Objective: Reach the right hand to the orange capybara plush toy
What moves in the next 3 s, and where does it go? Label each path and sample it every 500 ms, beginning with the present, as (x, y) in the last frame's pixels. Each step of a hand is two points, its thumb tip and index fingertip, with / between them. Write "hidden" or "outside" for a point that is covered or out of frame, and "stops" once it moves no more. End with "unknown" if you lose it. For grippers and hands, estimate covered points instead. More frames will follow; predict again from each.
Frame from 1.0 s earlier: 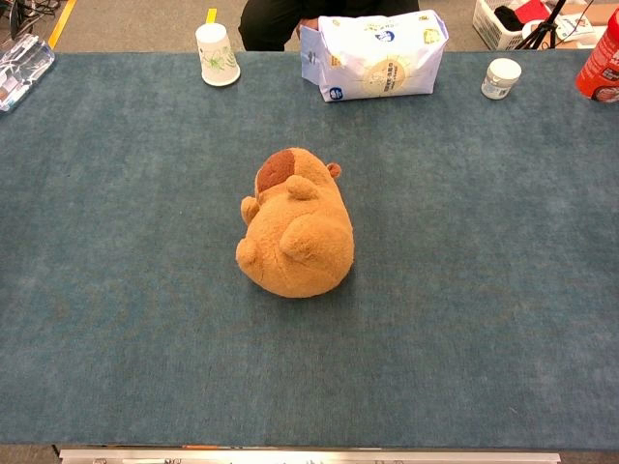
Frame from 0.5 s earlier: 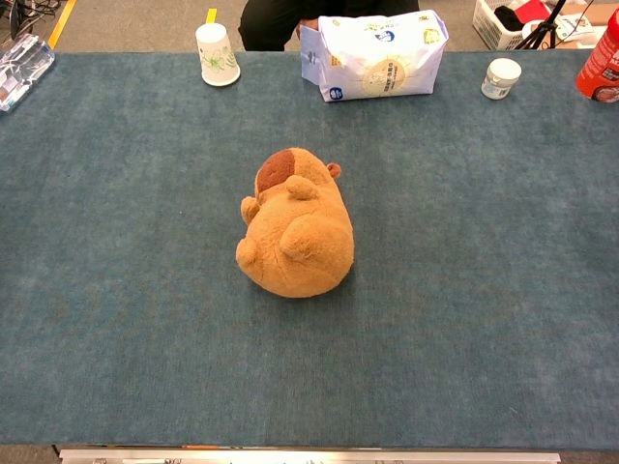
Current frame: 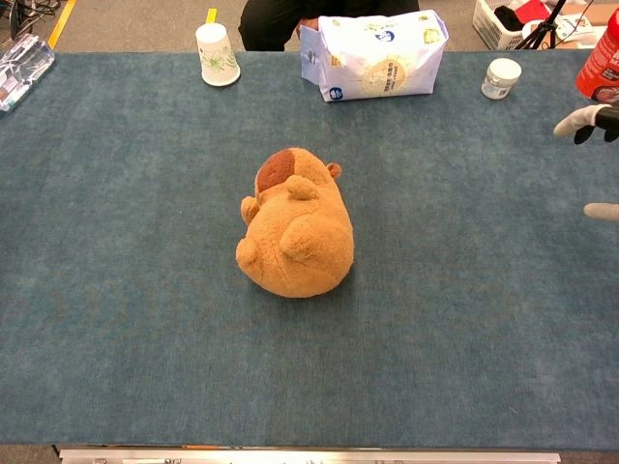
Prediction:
white robot hand: (585, 210)/(556, 133) (479, 190)/(439, 170) (401, 193)/(362, 198) (386, 195)/(346, 202) (382, 196)/(344, 203) (412, 170)/(369, 173) (476, 123)/(419, 120)

